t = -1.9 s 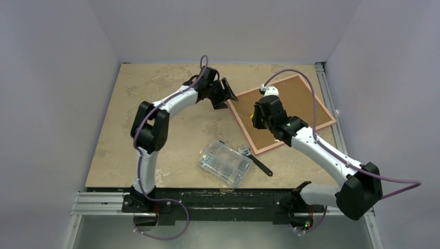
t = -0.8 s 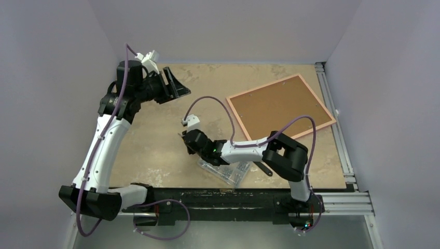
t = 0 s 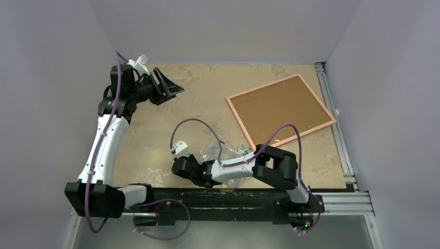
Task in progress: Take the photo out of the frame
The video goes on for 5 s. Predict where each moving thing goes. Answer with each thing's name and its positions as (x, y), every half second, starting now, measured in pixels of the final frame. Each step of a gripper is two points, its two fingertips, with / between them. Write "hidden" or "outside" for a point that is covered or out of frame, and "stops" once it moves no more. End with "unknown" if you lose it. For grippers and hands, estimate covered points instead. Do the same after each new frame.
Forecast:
robot's left gripper: (176, 94)/(182, 89) (177, 94)/(183, 89) (182, 96)/(189, 91) (200, 105)/(206, 101) (227, 122)/(235, 123) (250, 123)/(259, 130) (257, 125)/(265, 135) (267, 136)/(271, 153) (266, 140)/(268, 159) (266, 136)/(267, 146) (266, 134)/(266, 137)
robot's right gripper: (184, 165)/(186, 163) (183, 167)/(191, 160) (212, 141)/(228, 138) (265, 136)/(284, 145) (283, 135)/(296, 146) (283, 136)/(290, 143) (287, 139)/(287, 139) (288, 140)/(288, 140) (287, 137)/(287, 138) (289, 136)/(289, 136) (284, 120)/(297, 133)

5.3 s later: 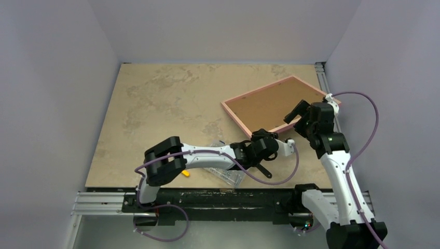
pink picture frame: (276, 105) (276, 104) (277, 102) (280, 101) (283, 103) (275, 107) (268, 111) stops
brown backing board: (276, 105) (276, 104) (277, 102) (280, 101) (283, 103) (275, 107) (268, 111) stops
robot's left gripper: (263, 132)/(264, 135) (262, 128)/(263, 132) (263, 126)/(264, 132) (263, 120)/(267, 135) (262, 116)/(266, 127) (260, 110)/(260, 110) (254, 112)/(256, 114) (250, 118)/(257, 126) (251, 122)/(260, 135) (254, 125)/(261, 141) (241, 109)/(254, 123)
robot's right gripper: (287, 117)/(303, 129) (288, 111)/(297, 124) (289, 111)/(290, 113) (290, 108)/(291, 111) (291, 103)/(296, 112) (308, 73)/(324, 84) (294, 103)/(307, 114) (276, 136)/(283, 149) (275, 131)/(277, 138) (278, 134)/(278, 134) (272, 132)/(282, 143)

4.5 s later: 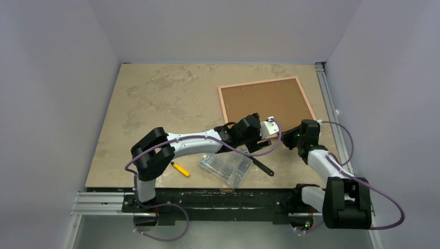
pink picture frame: (266, 109) (266, 109) (266, 109) (266, 109) (262, 107) (260, 106) (259, 105) (262, 105) (270, 106) (270, 100) (264, 95)
robot's left gripper: (252, 125)/(260, 142) (241, 108)/(255, 122) (242, 115)/(255, 128) (246, 118)/(256, 133) (251, 128)/(257, 144) (250, 122)/(252, 137) (252, 123)/(252, 125) (253, 120)/(254, 123) (258, 112)/(259, 116) (249, 95)/(251, 99) (250, 90)/(252, 93)
robot's right gripper: (277, 133)/(278, 134) (273, 133)/(282, 143) (277, 133)/(281, 140) (279, 135)/(279, 135) (278, 128)/(278, 129) (276, 129)/(276, 129) (276, 125)/(277, 126) (287, 98)/(304, 111) (316, 99)/(337, 114) (322, 99)/(343, 115) (293, 86)/(307, 103)

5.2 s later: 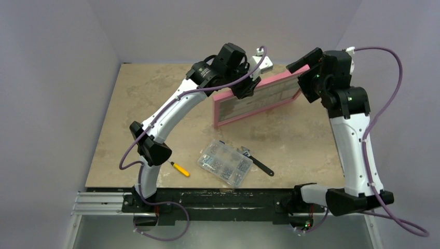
pink picture frame: (263, 96) (261, 100) (249, 104) (250, 102) (251, 100) (253, 98) (263, 92) (272, 89) (271, 96) (270, 103) (268, 108)
blue and white photo: (262, 98) (260, 102) hidden hidden hidden hidden hidden (272, 90) (271, 97) (269, 103) (268, 108)
robot's left gripper: (252, 90)/(254, 93) (256, 93)/(257, 96) (255, 85)/(265, 102) (214, 98)/(227, 120) (219, 105)/(230, 124) (231, 109)/(233, 112) (238, 98)/(241, 100) (244, 87)/(246, 88) (238, 99)/(239, 97) (233, 109)/(235, 107) (219, 121)/(227, 115)
robot's right gripper: (289, 67)/(301, 86) (282, 71)/(288, 84) (283, 83)/(284, 85) (281, 81)/(282, 84) (279, 81)/(280, 84) (278, 80)/(280, 83) (285, 65)/(302, 78) (303, 87)/(322, 98) (299, 107)/(318, 116) (285, 125)/(301, 137) (279, 129)/(290, 139)

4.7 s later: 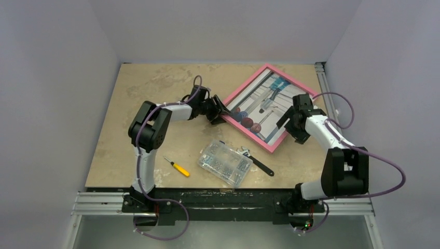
pink picture frame: (269, 107) (267, 108) (269, 109) (267, 107) (216, 107) (171, 108) (163, 107) (155, 106) stops
robot's left gripper: (226, 120)/(231, 115) (213, 117)/(223, 111) (215, 116)/(226, 115) (210, 110)/(221, 111) (197, 99)/(209, 102) (175, 99)/(190, 103) (161, 97)/(178, 99) (167, 98)/(184, 101) (210, 113)/(221, 116) (239, 121)/(247, 119) (242, 113)/(250, 112)
robot's right gripper: (280, 128)/(294, 139) (280, 130)/(289, 138) (283, 132)/(285, 134) (285, 128)/(287, 130) (247, 124)/(249, 125) (197, 119)/(200, 119) (181, 115)/(184, 116) (213, 108)/(227, 113) (269, 131)/(281, 138) (277, 138)/(284, 146) (276, 131)/(282, 139)

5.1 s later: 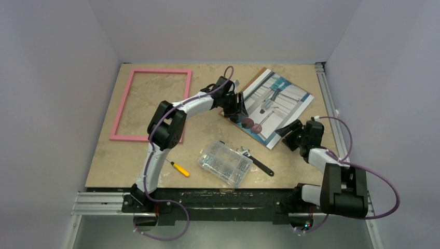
robot's right gripper: (276, 131)/(281, 138) (275, 133)/(280, 140) (281, 136)/(285, 142) (286, 136)/(286, 136) (282, 134)/(283, 134) (281, 135)/(281, 135) stops

